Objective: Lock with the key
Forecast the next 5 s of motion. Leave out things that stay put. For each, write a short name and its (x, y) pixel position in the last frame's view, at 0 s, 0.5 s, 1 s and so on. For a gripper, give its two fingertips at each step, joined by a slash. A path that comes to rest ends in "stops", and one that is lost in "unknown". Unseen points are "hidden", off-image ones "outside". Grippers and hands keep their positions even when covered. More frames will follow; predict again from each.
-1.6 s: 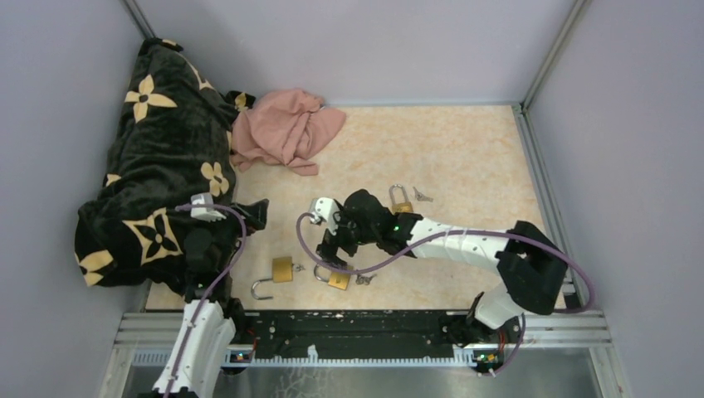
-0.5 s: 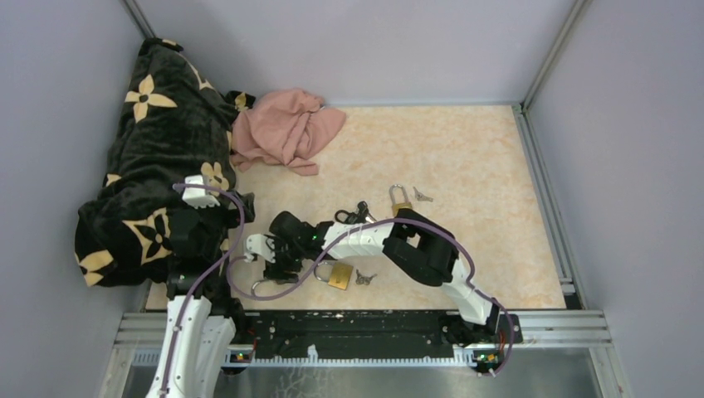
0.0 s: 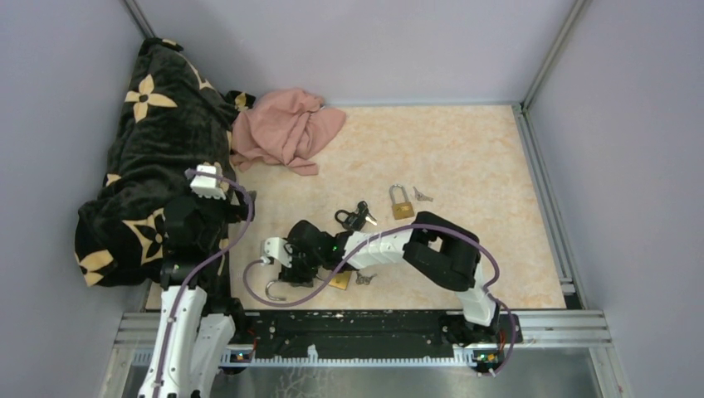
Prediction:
large brass padlock: (288, 280) (300, 271) (309, 263) (311, 262) (315, 257) (317, 246) (319, 233) (322, 228) (323, 229) stops
robot's left gripper: (223, 189)/(254, 192) (272, 225)/(282, 243) (295, 248)/(297, 271) (301, 249)/(301, 269) (305, 241)/(306, 263) (308, 256)/(308, 256) (309, 237)/(309, 238) (313, 233)/(313, 233) (315, 234)/(315, 235) (315, 227)/(316, 242) (315, 224)/(316, 241)
robot's right gripper: (293, 281)/(294, 261) (312, 265)/(315, 245) (315, 266)/(319, 245) (316, 263)/(320, 243) (317, 256)/(322, 235) (319, 254)/(325, 232) (333, 259)/(335, 225) (328, 248)/(331, 219) (322, 238)/(323, 231) (323, 235)/(324, 231) (330, 234)/(331, 229)

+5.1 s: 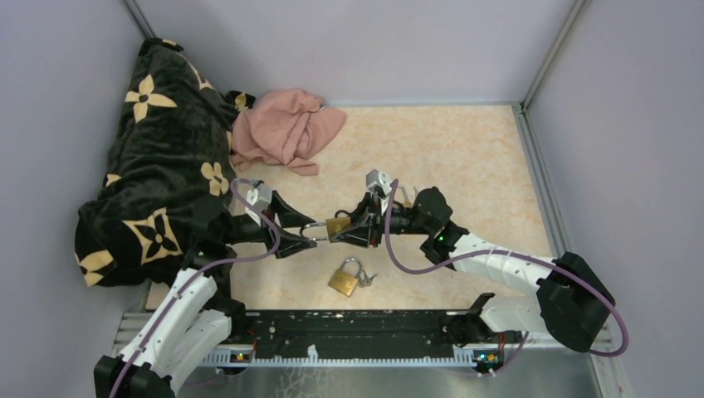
large brass padlock: (329, 229) (330, 221) (331, 210) (333, 197) (339, 182) (344, 167) (346, 152) (343, 154) (337, 192) (338, 230) (342, 241)
robot's left gripper: (315, 223)/(316, 242) (316, 228)/(316, 228) (318, 217)/(318, 217) (324, 203)/(324, 203) (333, 187)/(333, 187) (339, 169)/(339, 169) (341, 152)/(341, 152) (336, 154)/(336, 154) (327, 204)/(327, 204) (326, 235)/(326, 235) (327, 243)/(327, 243)
robot's right gripper: (331, 235)/(331, 230) (328, 231)/(329, 226) (326, 216)/(326, 211) (325, 202)/(326, 197) (327, 186)/(328, 181) (331, 171)/(333, 166) (332, 154)/(334, 150) (328, 155)/(330, 150) (326, 209)/(328, 205) (328, 246)/(332, 234) (339, 259)/(340, 240)

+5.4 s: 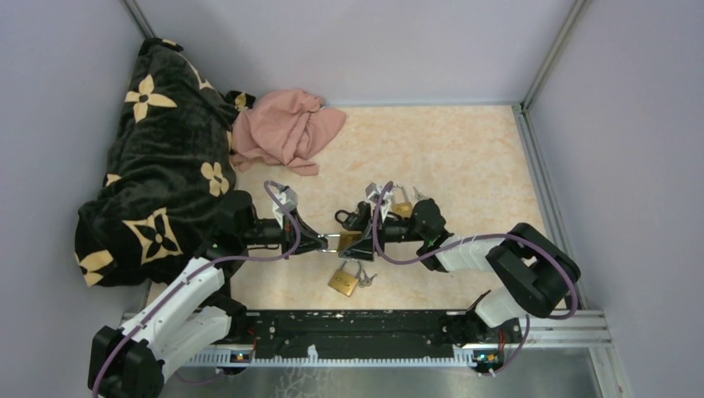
large brass padlock: (343, 242) (344, 236) (346, 230) (346, 223) (347, 211) (349, 196) (350, 183) (351, 170) (346, 159) (345, 163) (348, 200)
robot's left gripper: (328, 243)/(328, 243) (329, 240)/(329, 240) (331, 233)/(331, 233) (331, 225)/(331, 225) (337, 211)/(337, 211) (341, 193)/(341, 193) (346, 178)/(346, 178) (344, 168)/(344, 168) (342, 157)/(343, 158) (343, 155)/(345, 157) (346, 228)/(346, 229)
robot's right gripper: (338, 252)/(338, 242) (337, 243)/(337, 239) (337, 236)/(337, 232) (336, 229)/(336, 225) (336, 217)/(336, 212) (337, 200)/(339, 196) (339, 186)/(341, 182) (337, 175)/(339, 171) (333, 165)/(335, 162) (333, 158)/(336, 154) (343, 225)/(352, 198)

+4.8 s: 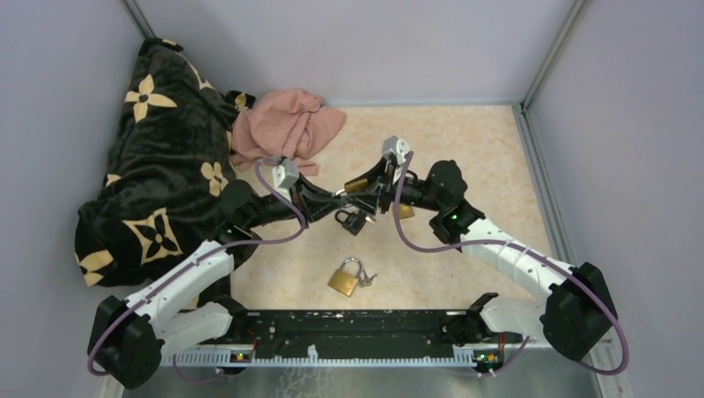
large brass padlock: (352, 188) (341, 225) (333, 253) (333, 252) (330, 249) (317, 239) (308, 248) (298, 251) stops
small silver keys: hidden hidden (353, 263) (353, 261) (351, 257) (355, 246) (330, 245) (309, 240) (299, 236) stops
robot's left gripper: (346, 199)/(346, 201) (337, 250)/(337, 251) (333, 244)/(333, 245) (333, 244)/(333, 245) (328, 232)/(328, 233) (319, 217)/(319, 218) (299, 240)/(300, 240) (270, 236)/(291, 226) (244, 224)/(266, 211) stops
robot's right gripper: (340, 197)/(343, 186) (358, 258)/(362, 231) (351, 276)/(353, 257) (344, 264)/(344, 259) (349, 254)/(349, 253) (361, 247)/(361, 247) (320, 242)/(321, 242) (306, 240)/(306, 240) (297, 238)/(298, 238) (292, 235)/(299, 228) (333, 186)/(357, 173)

